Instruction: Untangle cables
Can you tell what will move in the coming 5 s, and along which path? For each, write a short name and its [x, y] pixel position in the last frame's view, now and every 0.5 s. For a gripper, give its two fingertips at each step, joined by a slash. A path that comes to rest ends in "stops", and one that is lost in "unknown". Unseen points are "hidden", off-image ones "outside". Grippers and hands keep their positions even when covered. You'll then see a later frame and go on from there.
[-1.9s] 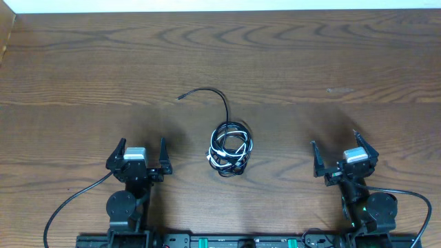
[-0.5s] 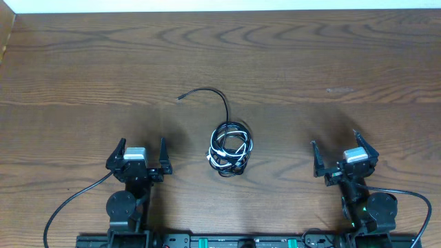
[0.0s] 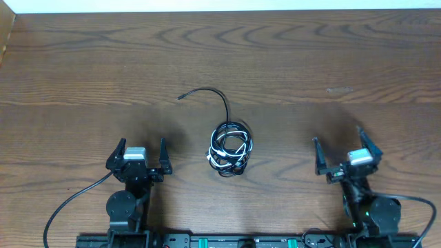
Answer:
robot's left gripper: [126, 140]/[162, 140] [126, 140]/[162, 140] [126, 140]/[162, 140] [122, 138]/[160, 137] [123, 138]/[160, 137] [102, 114]/[146, 113] [84, 78]/[135, 82] [49, 48]/[107, 52] [81, 39]/[129, 50] [90, 41]/[137, 55] [85, 45]/[134, 52]
robot's right gripper: [318, 140]/[358, 129] [343, 135]/[395, 128] [404, 165]/outside [420, 105]/outside [380, 63]/outside [372, 59]/[438, 44] [371, 62]/[437, 47] [361, 57]/[421, 41] [350, 54]/[405, 32] [344, 60]/[396, 38] [344, 61]/[396, 38]

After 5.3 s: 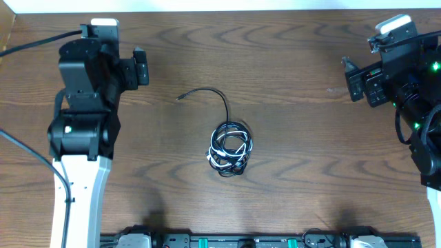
robot's left gripper: [91, 48]/[136, 50] [91, 46]/[136, 48] [95, 41]/[140, 45] [100, 45]/[138, 49] [106, 53]/[137, 53] [130, 67]/[155, 67] [162, 85]/[182, 86] [168, 97]/[185, 97] [189, 109]/[205, 113] [192, 118]/[206, 122] [204, 127]/[217, 130]
robot's right gripper: [345, 59]/[397, 36] [333, 60]/[379, 38] [318, 62]/[359, 36] [328, 48]/[361, 29] [339, 48]/[376, 34] [334, 50]/[368, 40] [332, 52]/[365, 43] [328, 54]/[361, 44] stops

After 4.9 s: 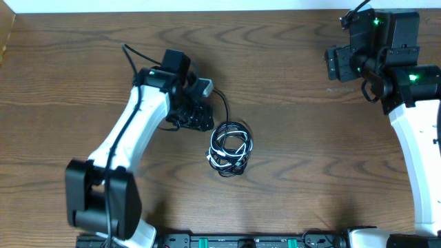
black cable: [226, 142] [226, 142] [226, 142] [226, 142] [228, 143] [235, 147] [234, 146] [224, 134] [208, 118] [214, 119] [223, 117]
white cable: [229, 149] [229, 149] [229, 149] [229, 149] [229, 151] [236, 155] [232, 155] [220, 144] [202, 128] [209, 129] [218, 127]
robot's left gripper: [200, 123]/[213, 126] [210, 128]/[222, 131] [210, 132]/[221, 135] [208, 131]/[220, 134] [211, 137]/[222, 139] [222, 141]/[225, 142] [223, 143]/[224, 143] [211, 119]/[212, 119] [201, 107]/[202, 107] [205, 108]/[206, 109] [221, 114]/[222, 114]
robot's right gripper: [326, 54]/[360, 44] [326, 54]/[360, 44] [326, 55]/[360, 45] [326, 55]/[360, 45] [325, 55]/[360, 45] [327, 55]/[358, 46] [329, 55]/[357, 47] [329, 55]/[354, 48] [323, 56]/[345, 49] [283, 75]/[305, 65] [266, 86]/[287, 74]

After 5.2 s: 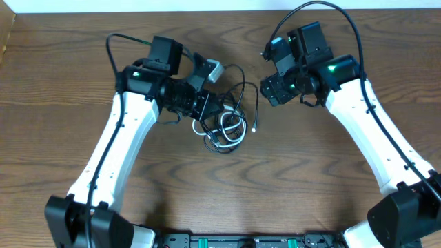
black cable: [227, 116] [223, 108] [216, 101] [217, 103] [217, 106] [216, 113] [215, 114] [216, 114] [218, 115] stops
white cable: [223, 127] [220, 121] [215, 113] [216, 114] [217, 117] [219, 128] [218, 130] [219, 130] stops
robot's left gripper: [221, 106]/[222, 107] [219, 99]/[220, 100] [219, 87]/[220, 87] [220, 88]/[221, 88] [219, 87]/[220, 88] [218, 85]/[219, 86] [218, 85]/[219, 86] [218, 85]/[219, 86] [219, 86]/[221, 87] stops
robot's right gripper: [261, 91]/[282, 78] [248, 100]/[267, 85] [239, 106]/[257, 89] [230, 113]/[246, 94] [229, 113]/[245, 95] [229, 113]/[245, 94] [231, 111]/[247, 92] [239, 104]/[257, 86] [241, 95]/[260, 78] [239, 85]/[258, 68] [241, 89]/[260, 73]

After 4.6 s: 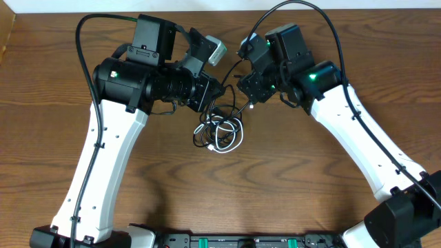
robot's left gripper: [222, 87]/[223, 88] [224, 88]/[225, 89] [222, 85]/[223, 86] [219, 81]/[220, 82] [219, 81]/[220, 82] [216, 76]/[217, 76] [199, 85]/[209, 88] [202, 112]/[210, 113] [209, 118]/[217, 119] stops
robot's right gripper: [239, 85]/[258, 68] [242, 91]/[261, 74] [243, 94]/[262, 79] [244, 98]/[262, 84] [244, 99]/[263, 84] [243, 98]/[265, 81] [256, 84]/[286, 65] [264, 77]/[295, 60] stops

